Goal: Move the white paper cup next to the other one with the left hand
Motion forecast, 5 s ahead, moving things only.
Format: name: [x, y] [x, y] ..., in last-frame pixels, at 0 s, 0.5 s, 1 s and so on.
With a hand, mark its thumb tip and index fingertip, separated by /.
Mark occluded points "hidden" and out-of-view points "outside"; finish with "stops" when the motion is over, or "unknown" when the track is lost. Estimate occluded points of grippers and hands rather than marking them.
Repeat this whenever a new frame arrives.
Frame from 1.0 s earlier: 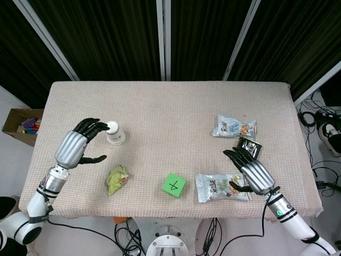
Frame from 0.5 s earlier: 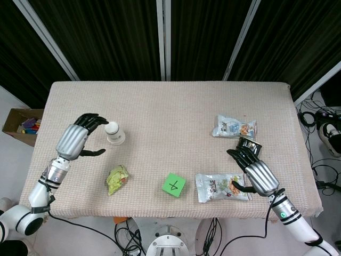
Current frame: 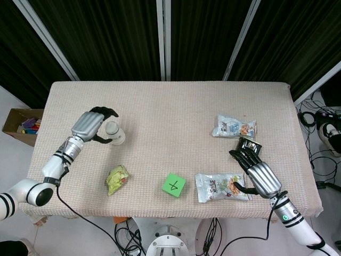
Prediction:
white paper cup: [115, 133] [115, 133] [115, 133] [114, 131] [111, 126] [127, 123] [144, 135] [137, 135] [134, 135] stops
left robot hand: [112, 140]/[118, 116] [112, 135]/[118, 115] [112, 135]/[117, 119] [111, 133]/[116, 119] [109, 129]/[113, 115] [124, 129]/[130, 114] [142, 139]/[149, 126] [136, 138]/[142, 126] [134, 139]/[139, 127] [133, 139]/[140, 124] [92, 129]/[93, 106]
right robot hand: [234, 182]/[229, 152] [234, 181]/[230, 151] [234, 181]/[229, 151] [234, 181]/[230, 151] [235, 181]/[231, 150] [237, 182]/[233, 151] [239, 182]/[237, 151] [241, 181]/[239, 150] [240, 181]/[238, 150] [242, 181]/[240, 149] [273, 173]/[275, 141]

